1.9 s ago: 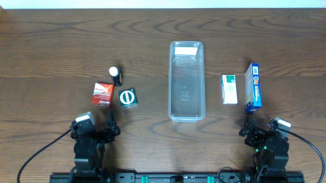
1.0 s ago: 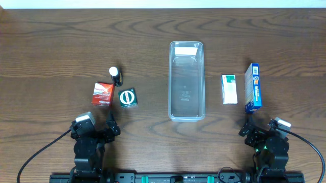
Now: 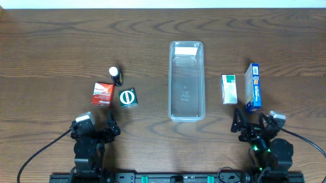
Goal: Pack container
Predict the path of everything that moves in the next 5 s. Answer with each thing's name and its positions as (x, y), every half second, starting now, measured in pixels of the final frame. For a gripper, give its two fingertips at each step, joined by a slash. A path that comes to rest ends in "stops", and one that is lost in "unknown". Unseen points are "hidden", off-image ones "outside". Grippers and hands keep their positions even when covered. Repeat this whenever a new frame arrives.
long blue and white box: (253, 88) (253, 88) (253, 88) (253, 88) (253, 88) (255, 88) (256, 88) (256, 88) (249, 81) (202, 49) (187, 58)
robot's right gripper: (237, 109)/(259, 113) (245, 88)/(271, 93) (235, 77)/(259, 81) (237, 81)/(261, 83) (244, 85)/(260, 87) (251, 86)/(259, 88) (255, 87)/(262, 88) (256, 89)/(258, 90) (248, 81)/(248, 81) (204, 52)/(204, 52) (184, 64)/(184, 64)

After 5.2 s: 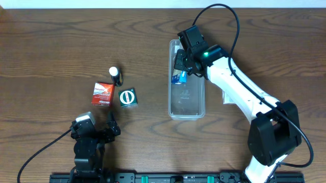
long blue and white box: (180, 62) (180, 65) (179, 67) (178, 70) (177, 71) (177, 71) (172, 72) (174, 72) (175, 73) (176, 73) (180, 75)
robot's right gripper: (183, 63)/(183, 63) (181, 66)/(181, 66) (178, 71)/(179, 71) (178, 71)/(179, 71) (178, 72)/(179, 72) (175, 70)/(181, 71) (181, 58)/(189, 60) (182, 59)/(184, 60) (171, 62)/(171, 62) (169, 68)/(169, 68) (178, 70)/(178, 70)

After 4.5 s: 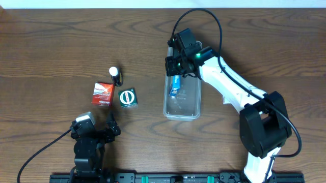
long blue and white box: (176, 73) (180, 75) (184, 77) stops
small white and green box: (229, 89) (229, 89) (229, 89) (229, 89) (229, 89) (229, 89) (230, 89) (231, 81) (208, 67) (180, 64) (178, 67)
robot's right gripper: (169, 68)/(169, 68) (178, 70)/(178, 70) (183, 70)/(183, 70) (222, 60)/(241, 63) (222, 88)/(244, 92) (224, 89)/(239, 91) (227, 89)/(234, 90) (229, 88)/(236, 89) (201, 63)/(208, 63) (177, 66)/(186, 68) (177, 63)/(192, 65)

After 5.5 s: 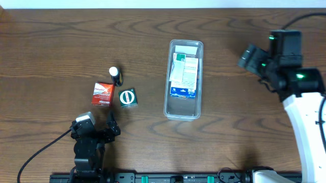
red medicine box: (103, 95) (103, 95) (103, 95) (103, 95) (103, 95) (103, 95) (103, 95) (103, 95) (103, 95) (100, 95) (97, 91)
robot's left gripper: (88, 113)/(113, 108) (87, 112)/(112, 107) (73, 86)/(103, 78) (79, 75)/(107, 71) (90, 87)/(114, 86) (91, 87)/(114, 86) (84, 89)/(108, 88) (84, 86)/(107, 85) (95, 93)/(114, 93) (94, 92)/(112, 91) (90, 93)/(107, 92)
robot's right gripper: (245, 55)/(269, 68) (255, 61)/(279, 76) stops

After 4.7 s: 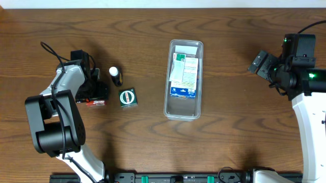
red medicine box: (97, 95) (97, 87) (98, 78) (146, 80) (183, 87) (186, 97) (185, 104) (181, 107) stops
robot's left gripper: (91, 93)/(108, 92) (87, 89)/(102, 88) (87, 77)/(105, 76) (154, 79)/(170, 83) (182, 88)/(196, 95) (185, 87)/(191, 104) (187, 91)/(186, 109) (188, 88)/(187, 110) (167, 70)/(182, 91) (116, 79)/(140, 83) (105, 60)/(130, 58)

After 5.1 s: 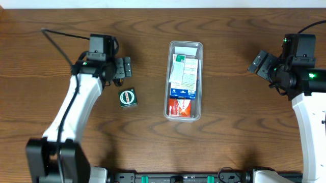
robot's left gripper: (106, 61)/(131, 60) (105, 62)/(123, 61) (108, 62)/(121, 61) (112, 64)/(119, 64) (112, 61)/(118, 61) (153, 71)/(159, 75) (181, 87)/(185, 93) (190, 85)/(192, 91) (183, 83)/(184, 89) (182, 88)/(184, 94) (182, 88)/(184, 94)

